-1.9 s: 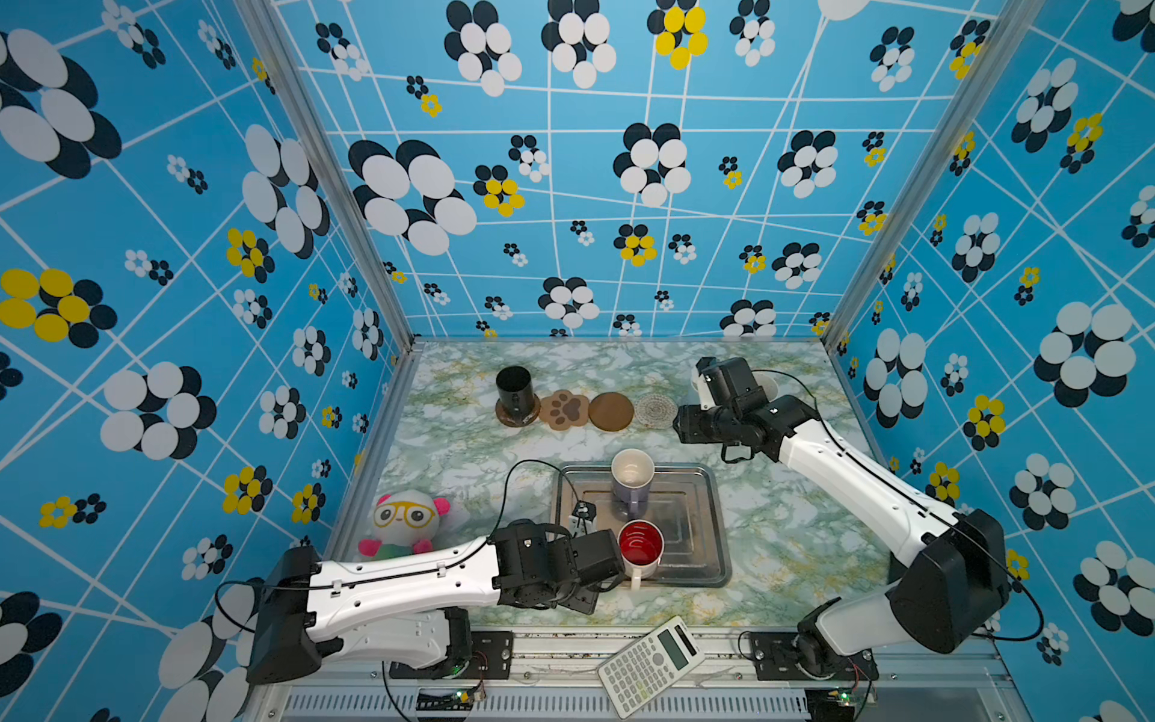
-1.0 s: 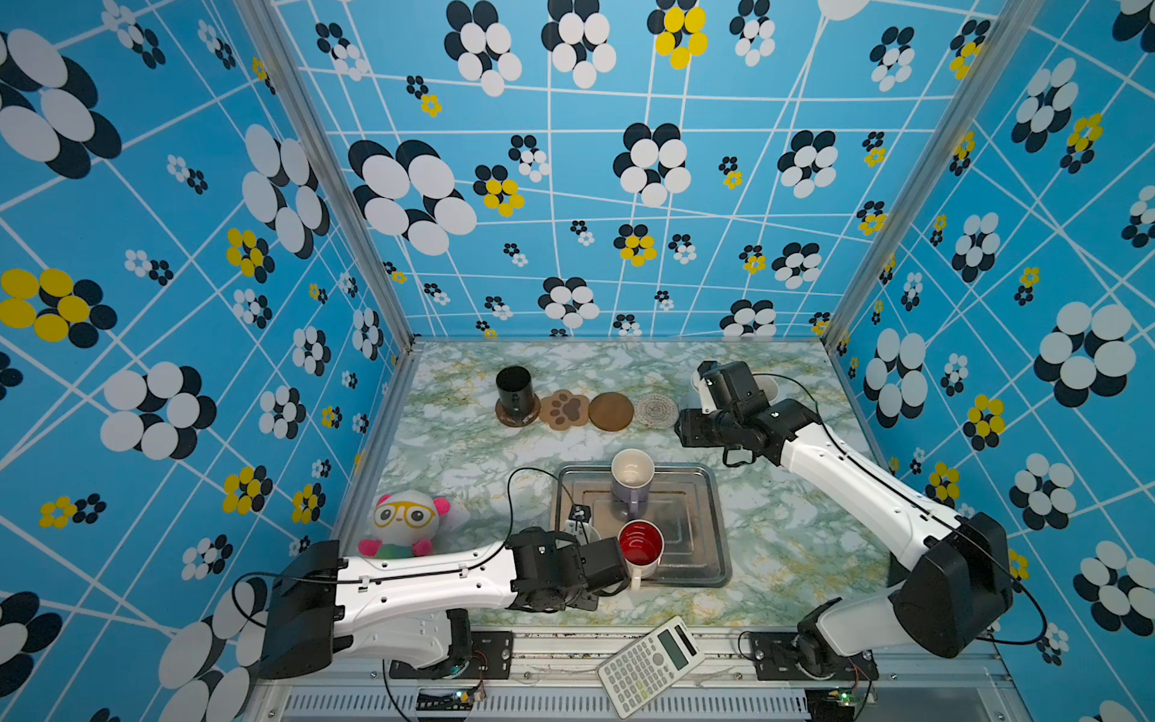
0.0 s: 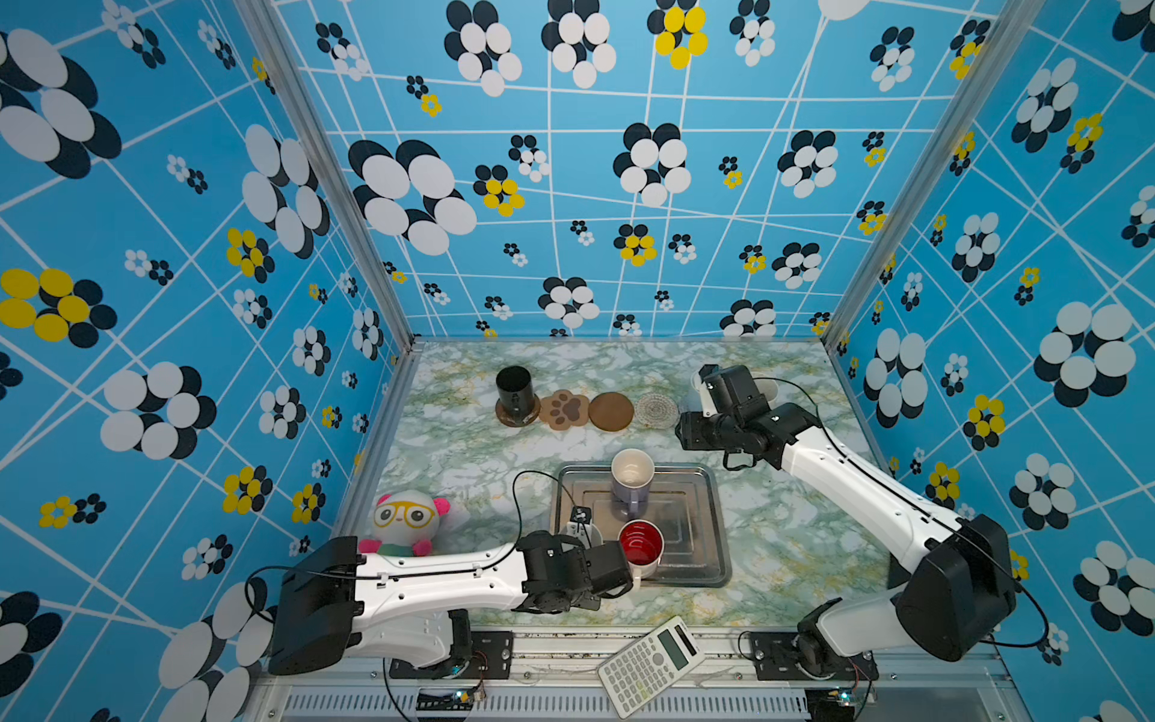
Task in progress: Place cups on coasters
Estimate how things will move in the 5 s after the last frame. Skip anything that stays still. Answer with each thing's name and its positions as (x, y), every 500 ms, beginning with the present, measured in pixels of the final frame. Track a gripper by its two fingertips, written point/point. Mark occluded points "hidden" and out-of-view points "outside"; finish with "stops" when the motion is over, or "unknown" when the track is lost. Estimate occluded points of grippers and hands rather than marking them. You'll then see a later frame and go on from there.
white mug: (583, 540) (580, 534) (573, 514) hidden hidden hidden hidden hidden hidden hidden hidden
left gripper: (577, 561)/(587, 563) (575, 556)/(584, 558) (568, 536)/(577, 538) (557, 501)/(566, 505) (565, 460)/(574, 464) (576, 430)/(585, 433) (570, 407)/(579, 409) (571, 397)/(580, 399) (569, 392)/(578, 394) stops
right gripper: (679, 437)/(689, 421) (679, 437)/(689, 421) (676, 437)/(686, 421) (672, 435)/(683, 419) (664, 422)/(674, 406) (662, 413)/(673, 397) (661, 404)/(672, 388) (646, 392)/(657, 376) (640, 387)/(650, 371) stops

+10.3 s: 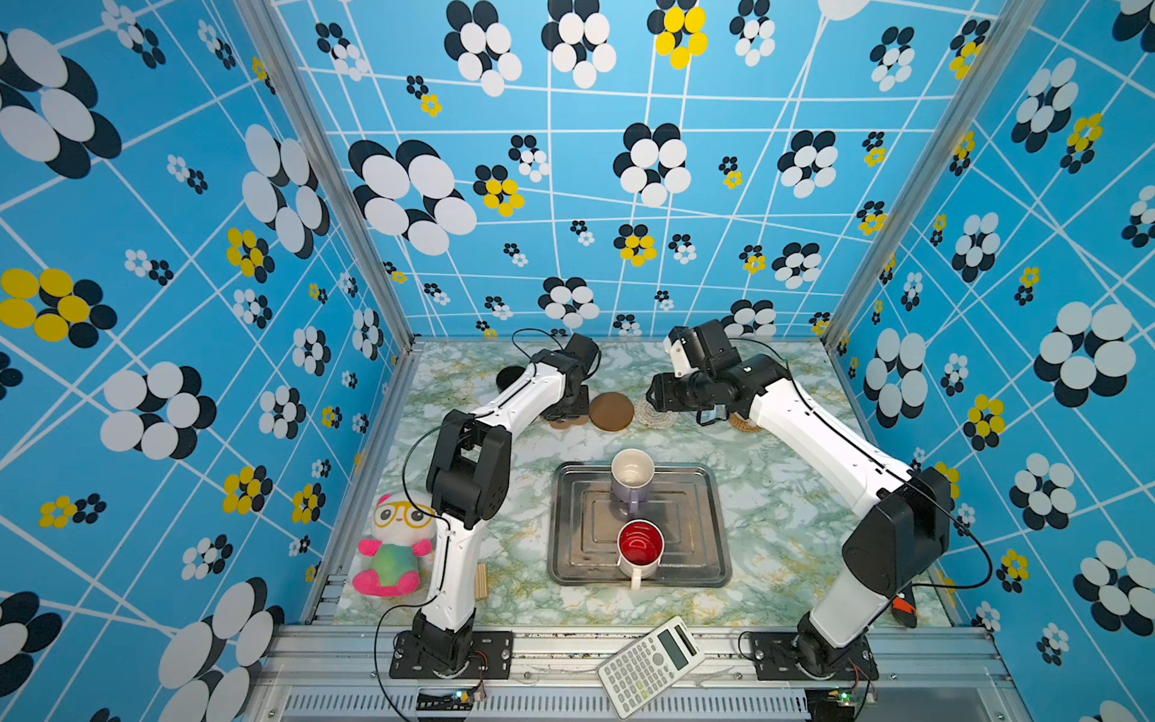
right gripper: (650, 401)/(661, 384) (650, 406)/(661, 390) (655, 426)/(667, 409) (661, 445)/(673, 429) (661, 463)/(674, 447) (652, 480)/(666, 464) (639, 493)/(655, 479) (628, 504)/(646, 493) (624, 505)/(641, 498) stops

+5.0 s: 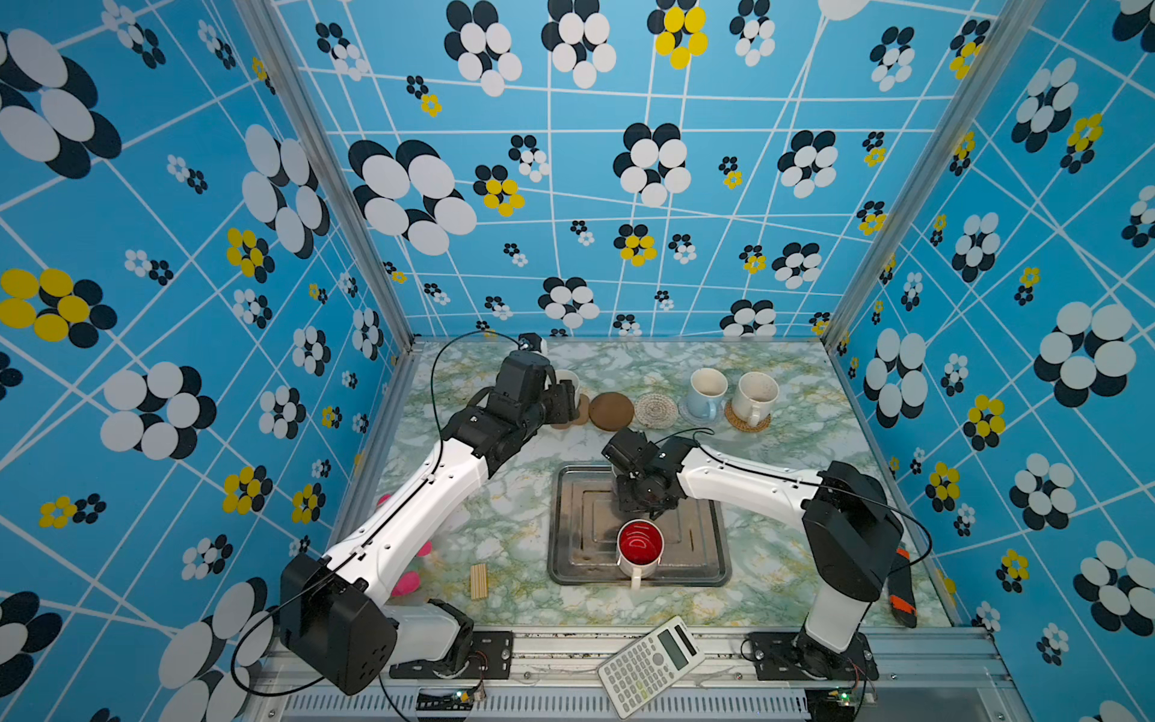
purple mug: (632, 482) hidden hidden hidden hidden (612, 395) stops
left gripper: (549, 404)/(572, 408) (546, 404)/(570, 407) (541, 402)/(564, 405) (535, 400)/(558, 404) (529, 398)/(552, 402) stops
right gripper: (628, 504)/(637, 500) (627, 493)/(636, 490) (623, 469)/(632, 466) (614, 433)/(623, 430) (609, 411)/(618, 409) stops

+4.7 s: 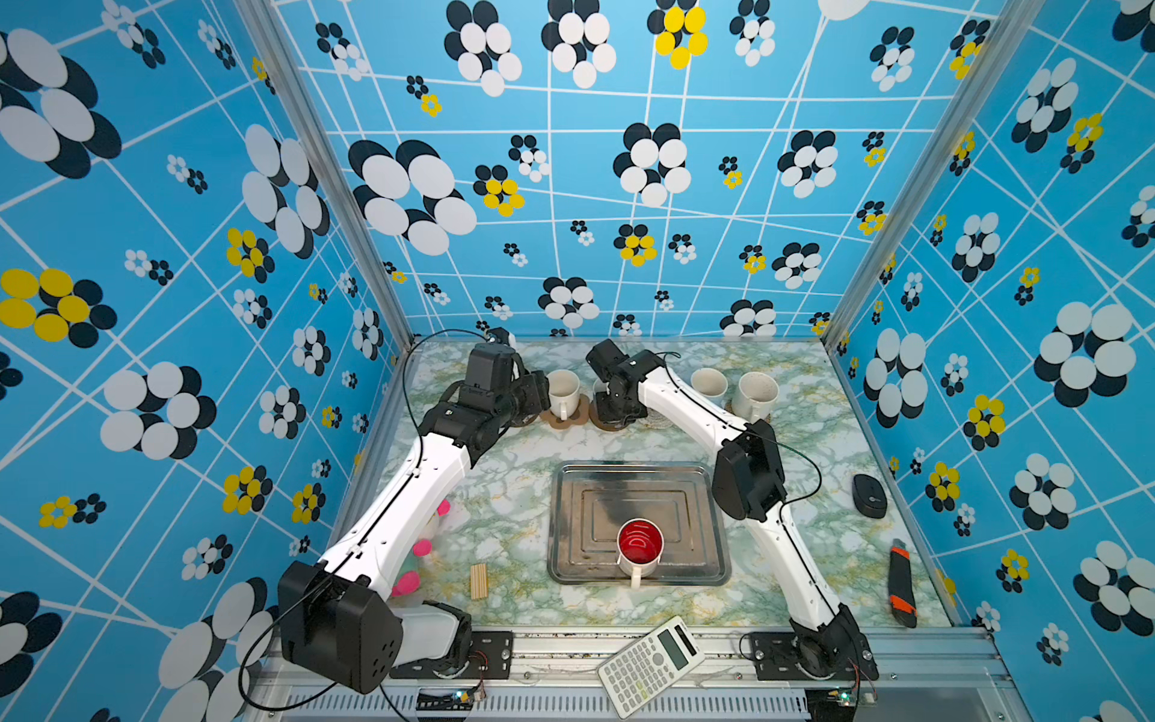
left gripper: (523, 397)/(547, 401) (523, 397)/(547, 401) (522, 397)/(545, 401) (518, 400)/(542, 404) (521, 406)/(544, 410) (527, 415)/(550, 420) (533, 424)/(556, 429) stops
right gripper: (610, 417)/(619, 415) (606, 419)/(623, 415) (606, 422)/(628, 417) (627, 426)/(647, 420) (636, 475)/(656, 469) (631, 515)/(653, 511) (626, 554)/(650, 552) (624, 576)/(647, 576) (628, 572)/(644, 572) (630, 568)/(642, 568) (631, 557)/(640, 556)

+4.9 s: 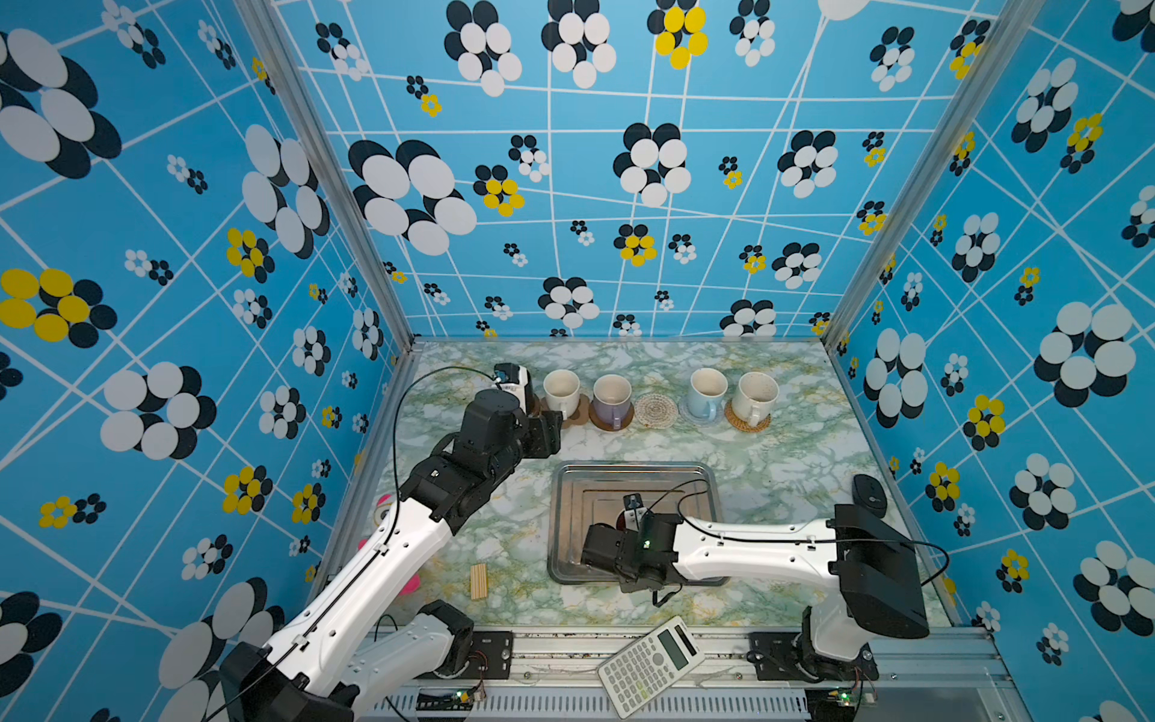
white mug with red interior: (635, 536) hidden hidden (659, 397) stops
left gripper: (534, 430)/(558, 435) (532, 425)/(556, 431) (531, 419)/(554, 424) (528, 407)/(552, 413) (528, 400)/(551, 405) (529, 397)/(552, 401) (528, 397)/(551, 401) (527, 397)/(550, 401) (527, 397)/(550, 401) (518, 400)/(541, 404) (505, 407)/(528, 410)
right gripper: (630, 561)/(639, 561) (641, 525)/(650, 523) (650, 480)/(659, 477) (654, 436)/(663, 434) (657, 413)/(666, 411) (657, 409)/(666, 407) (655, 413)/(664, 412) (655, 416)/(664, 414) (653, 417)/(668, 414) (661, 412)/(679, 407) (677, 407)/(695, 400)

